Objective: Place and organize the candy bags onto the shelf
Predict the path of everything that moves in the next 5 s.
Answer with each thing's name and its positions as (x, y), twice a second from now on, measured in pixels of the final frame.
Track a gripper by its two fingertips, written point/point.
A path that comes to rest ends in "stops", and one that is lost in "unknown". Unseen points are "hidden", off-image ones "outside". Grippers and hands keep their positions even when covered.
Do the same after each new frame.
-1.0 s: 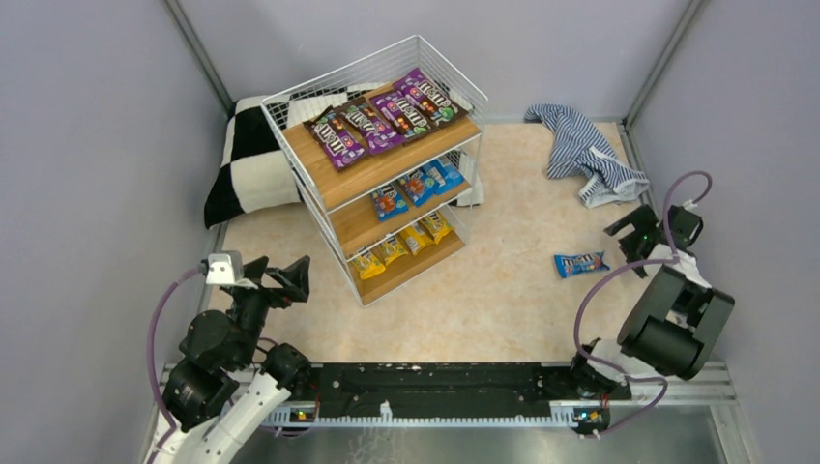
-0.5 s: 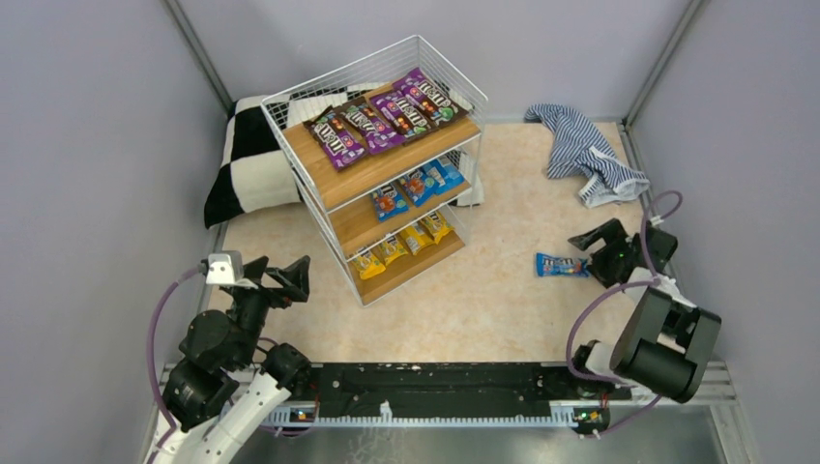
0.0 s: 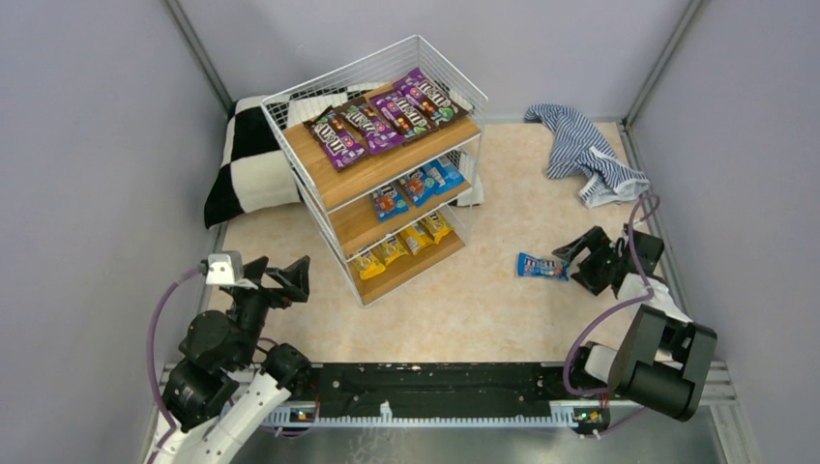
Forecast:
blue M&M's candy bag: (543, 267) (541, 265) (534, 264) (529, 264) (515, 267) (503, 272) (497, 274) (491, 274) (487, 274) (486, 272) (493, 258)
robot's right gripper: (556, 252)/(571, 274) (555, 266)/(561, 275) (549, 270)/(552, 274) (548, 268)/(554, 280) (537, 275)/(539, 279) (526, 265)/(537, 280) (519, 261)/(523, 268) (510, 280)/(515, 288) (506, 280)/(512, 292) (504, 287)/(505, 288) (508, 279)/(508, 279)

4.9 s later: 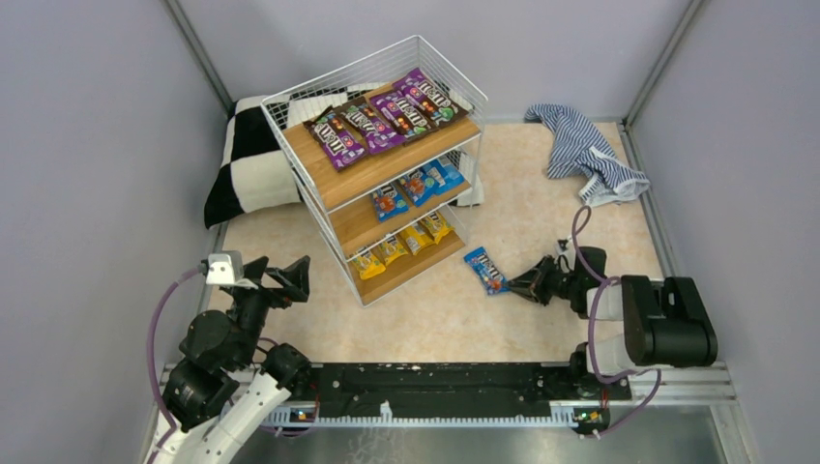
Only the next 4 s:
blue M&M's candy bag: (487, 270) (509, 232) (445, 260) (387, 269) (370, 240) (368, 225) (357, 220) stops
robot's left gripper: (268, 255)/(307, 255) (268, 255)/(307, 255) (268, 255)/(307, 255) (268, 255)/(307, 255) (267, 256)/(306, 255) (266, 256)/(305, 255) (266, 256)/(305, 255) (266, 256)/(305, 255) (254, 242)/(293, 252)
robot's right gripper: (504, 284)/(504, 284) (532, 239)/(532, 239) (469, 288)/(469, 288) (398, 278)/(398, 278) (398, 245)/(398, 245) (380, 232)/(380, 232) (371, 227)/(371, 227) (361, 221)/(375, 226) (462, 239)/(491, 236)

